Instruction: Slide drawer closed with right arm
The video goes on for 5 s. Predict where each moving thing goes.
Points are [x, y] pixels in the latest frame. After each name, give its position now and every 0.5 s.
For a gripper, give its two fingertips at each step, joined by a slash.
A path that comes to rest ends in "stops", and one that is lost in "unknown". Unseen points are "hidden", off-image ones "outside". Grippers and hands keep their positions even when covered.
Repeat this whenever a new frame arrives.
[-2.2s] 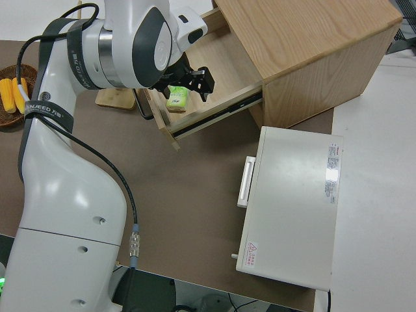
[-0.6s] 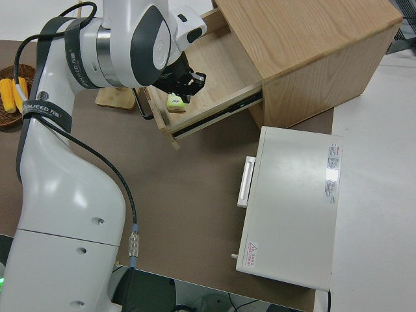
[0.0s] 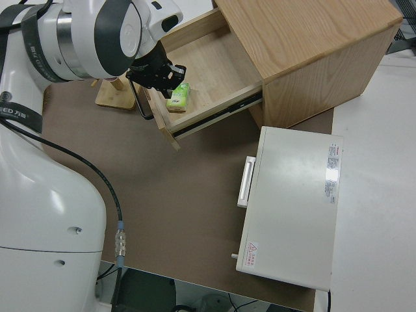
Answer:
wooden drawer with black handle: [195, 79] [195, 79] [195, 79] [195, 79] [195, 79] [195, 79] [195, 79] [211, 71] [228, 63] [245, 55] [261, 48]
small green carton: [177, 97] [177, 97] [177, 97] [177, 97] [177, 97] [177, 97] [177, 97] [194, 90] [210, 82] [228, 73] hidden
black robot gripper: [166, 97]/[169, 98] [129, 102]/[132, 102] [97, 108]/[99, 106] [96, 114]/[98, 112] [108, 114]/[111, 112] [120, 113]/[123, 112] [133, 109]/[136, 107] [150, 104]/[154, 102] [168, 99]/[172, 97] [188, 96]/[192, 94] [205, 95]/[209, 93]

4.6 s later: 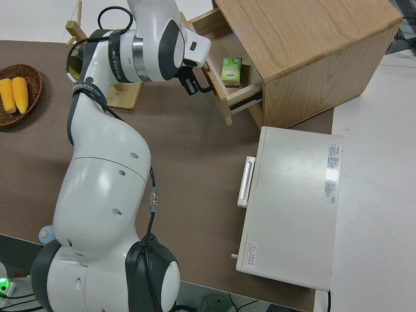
wooden drawer with black handle: [249, 53] [264, 46] [278, 40] [281, 39] stops
black robot gripper: [192, 95]/[196, 93] [208, 95]/[212, 93] [225, 96]/[229, 94] [227, 94]/[231, 93] [226, 93]/[230, 92] [210, 93]/[214, 92] [194, 93]/[198, 93] [180, 94]/[186, 94] [171, 96]/[191, 98] [162, 97]/[192, 99] [155, 97]/[190, 97]

